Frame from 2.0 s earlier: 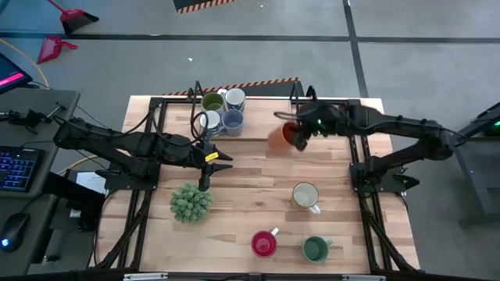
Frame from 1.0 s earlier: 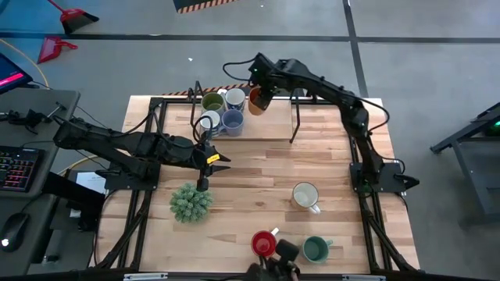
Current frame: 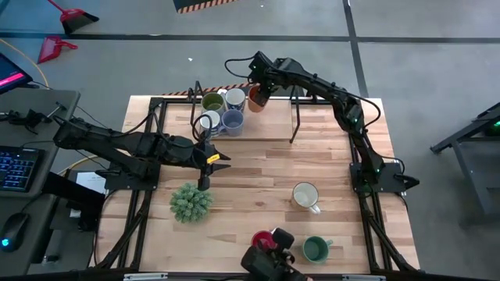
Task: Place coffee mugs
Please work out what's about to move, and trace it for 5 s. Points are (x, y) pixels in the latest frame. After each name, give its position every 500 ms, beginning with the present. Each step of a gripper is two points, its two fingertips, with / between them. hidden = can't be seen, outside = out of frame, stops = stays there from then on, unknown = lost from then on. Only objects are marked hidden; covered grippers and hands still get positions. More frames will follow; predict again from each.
robot's right gripper: (262, 91)/(265, 87) (262, 93)/(265, 88) (260, 95)/(264, 90) (261, 96)/(264, 91) (262, 96)/(265, 92) (260, 99)/(266, 90) (258, 97)/(264, 88) (262, 99)/(267, 89) (293, 116)/(296, 102) (313, 138)/(315, 123) (314, 156)/(315, 145)

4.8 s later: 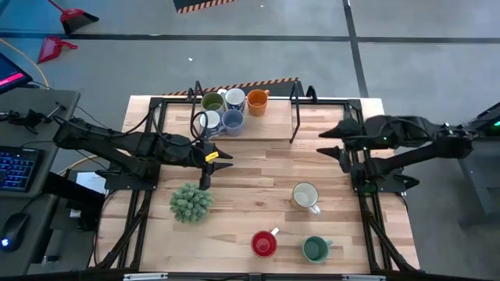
robot's left gripper: (233, 158)/(233, 164) (236, 159)/(236, 164) (243, 175)/(244, 180) (244, 175)/(244, 180) (243, 164)/(245, 175) (246, 173)/(247, 187) (248, 179)/(247, 194) (248, 179)/(247, 194) stops
robot's right gripper: (317, 150)/(318, 137) (309, 165)/(310, 154) (313, 169)/(315, 159) (312, 168)/(314, 157) (310, 170)/(312, 159) (306, 175)/(308, 163) (304, 178)/(305, 166) (302, 181)/(301, 169) (303, 189)/(302, 177) (300, 192)/(301, 180) (297, 183)/(297, 182)

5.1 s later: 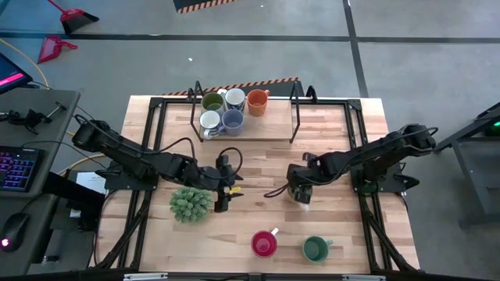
yellow mug with white handle: (299, 193) (285, 176) (271, 135) (263, 122) (261, 125) (258, 124) (256, 123) stops
robot's left gripper: (243, 180)/(243, 194) (238, 186)/(239, 200) (232, 192)/(232, 206) stops
robot's right gripper: (296, 180)/(296, 179) (288, 160)/(288, 160) (278, 117)/(278, 117) (268, 112)/(268, 112) (263, 117)/(263, 117) (260, 116)/(260, 116) stops

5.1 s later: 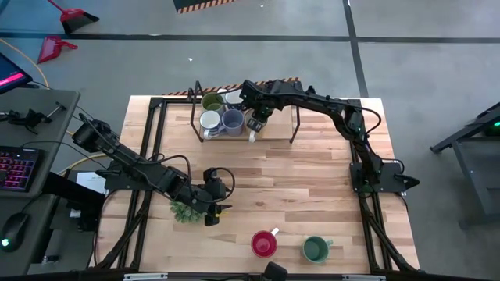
robot's right gripper: (258, 117)/(261, 113) (256, 115)/(259, 110) (254, 111)/(257, 106) (257, 130)/(259, 125) (260, 134)/(261, 131) (259, 134)/(260, 131) (258, 133)/(259, 131) (258, 131)/(260, 129) (264, 139)/(264, 136) (295, 147)/(296, 144) (317, 164)/(317, 162)

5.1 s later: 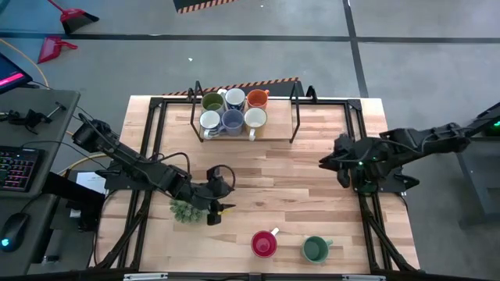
red mug with white handle: (264, 244) (264, 244) (264, 244) (264, 244) (264, 244) (264, 244) (264, 244) (265, 242) (269, 232) (272, 221) (274, 203)
robot's left gripper: (235, 191)/(235, 205) (246, 186)/(249, 198) (263, 193)/(265, 206) (267, 216)/(268, 229) (262, 224)/(265, 235) (260, 229)/(263, 240) (259, 229)/(262, 240) (262, 231)/(265, 241) (267, 226)/(267, 227) (270, 202)/(270, 202) (268, 141)/(268, 141)
robot's right gripper: (319, 166)/(319, 163) (318, 186)/(318, 184) (323, 195)/(322, 193) (325, 197)/(324, 195) (328, 198)/(328, 195) (329, 197)/(328, 195) (329, 197)/(328, 195) (328, 197)/(328, 195) (328, 197)/(328, 194) (326, 191)/(326, 189) (321, 183)/(321, 181)

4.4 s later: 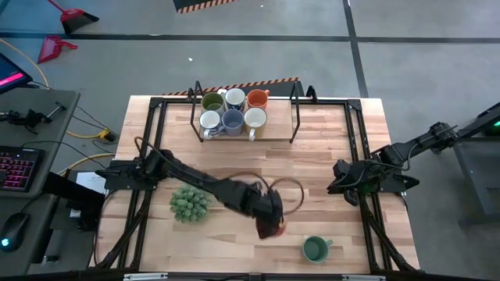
red mug with white handle: (272, 225) (273, 206) (275, 188) (277, 169) (281, 171) (275, 159) (270, 148) (270, 147) (274, 149) (279, 151) (280, 152)
robot's left gripper: (270, 212)/(271, 212) (269, 150)/(269, 150) (268, 140)/(268, 140) (274, 160)/(274, 161) (281, 158)/(281, 158) (274, 150)/(274, 150) (268, 133)/(268, 133) (269, 136)/(269, 137) (276, 134)/(276, 135) (280, 138)/(280, 138) (283, 137)/(283, 137)
robot's right gripper: (327, 193)/(327, 191) (322, 186)/(322, 183) (316, 166)/(317, 164) (312, 161)/(313, 159) (304, 161)/(305, 157) (306, 128)/(311, 120) (298, 130)/(298, 121) (294, 135)/(292, 126) (293, 140)/(290, 130) (292, 140)/(288, 130) (291, 146)/(287, 136)

